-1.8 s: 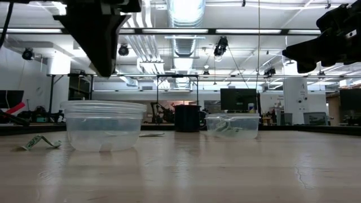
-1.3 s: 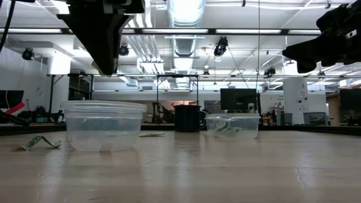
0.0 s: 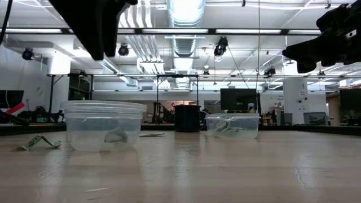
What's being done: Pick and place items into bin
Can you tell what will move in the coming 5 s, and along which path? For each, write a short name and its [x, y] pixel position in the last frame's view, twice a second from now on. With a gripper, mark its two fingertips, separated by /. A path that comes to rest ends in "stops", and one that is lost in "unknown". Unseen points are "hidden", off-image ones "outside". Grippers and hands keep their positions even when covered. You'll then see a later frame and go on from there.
green paper wrapper: [41, 143] [41, 143] [41, 143] [41, 143] [41, 143] [43, 144] [37, 143] [29, 143] [18, 144] [22, 143] [42, 114]
robot's left gripper: [115, 65]/[105, 69] [102, 51]/[94, 46] [69, 82]/[65, 74] [60, 108]/[58, 102] [55, 130]/[51, 128] [52, 153]/[48, 155] [45, 162]/[42, 164] [39, 163]/[39, 163] [31, 159]/[31, 159] [34, 158]/[34, 158] [54, 142]/[54, 142]

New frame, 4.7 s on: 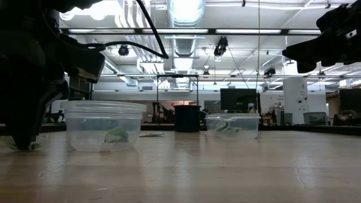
green paper wrapper: [24, 143] [54, 95] [79, 68] [96, 63] [108, 72] [104, 80] [105, 82] [104, 117] [103, 140] stops
robot's left gripper: [37, 157]/[37, 157] [68, 108]/[68, 108] [87, 55]/[87, 55] [111, 59]/[111, 59] [116, 82]/[116, 82] [110, 92]/[110, 92] [109, 94]/[109, 94] [113, 91]/[109, 96] [128, 70]/[127, 74] [157, 63]/[160, 61] [134, 90]/[138, 88]

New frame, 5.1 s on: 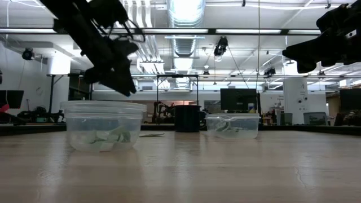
green paper wrapper: [151, 135] [151, 135] [151, 135] [151, 135] [151, 135] [151, 135] [151, 135] [151, 134] [151, 133] [144, 119] [127, 89]
robot's left gripper: [135, 93]/[139, 91] [140, 108]/[142, 105] [138, 114]/[136, 114] [155, 116]/[151, 117] [164, 115]/[160, 117] [161, 125]/[160, 126] [159, 144]/[158, 147] [161, 143]/[160, 145] [161, 144]/[161, 144] [155, 131]/[155, 131] [140, 98]/[140, 98]

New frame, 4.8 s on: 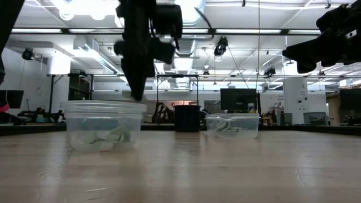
green paper wrapper: [135, 97] [109, 80] [91, 71] [97, 86] [104, 122] [107, 136] stops
robot's left gripper: [145, 106]/[145, 106] [126, 89]/[126, 89] [110, 81]/[110, 81] [114, 81]/[113, 81] [120, 83]/[112, 78] [131, 88]/[126, 85] [137, 103]/[135, 102] [135, 113]/[135, 113] [134, 118]/[135, 118] [133, 144]/[134, 145] [135, 153]/[136, 154]

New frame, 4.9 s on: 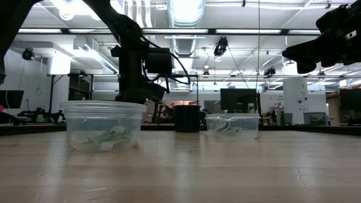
green paper wrapper: hidden hidden hidden [112, 92] [103, 90] [105, 59] [107, 84] [108, 109] [109, 129] stops
robot's left gripper: [135, 153]/[136, 154] [135, 154]/[135, 154] [136, 125]/[136, 125] [124, 100]/[124, 100] [114, 98]/[114, 98] [117, 70]/[117, 70] [123, 67]/[123, 67] [122, 76]/[119, 72] [122, 79]/[118, 72] [166, 46]/[164, 36] [193, 51]/[188, 48]

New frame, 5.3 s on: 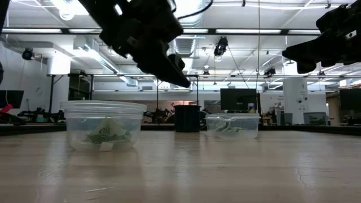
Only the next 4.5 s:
robot's left gripper: [195, 80]/[192, 79] [161, 72]/[158, 70] [130, 56]/[127, 55] [116, 46]/[113, 44] [103, 46]/[99, 43] [86, 33]/[81, 30] [88, 50]/[83, 49] [89, 60]/[85, 59] [91, 63]/[86, 62] [92, 67]/[87, 66]

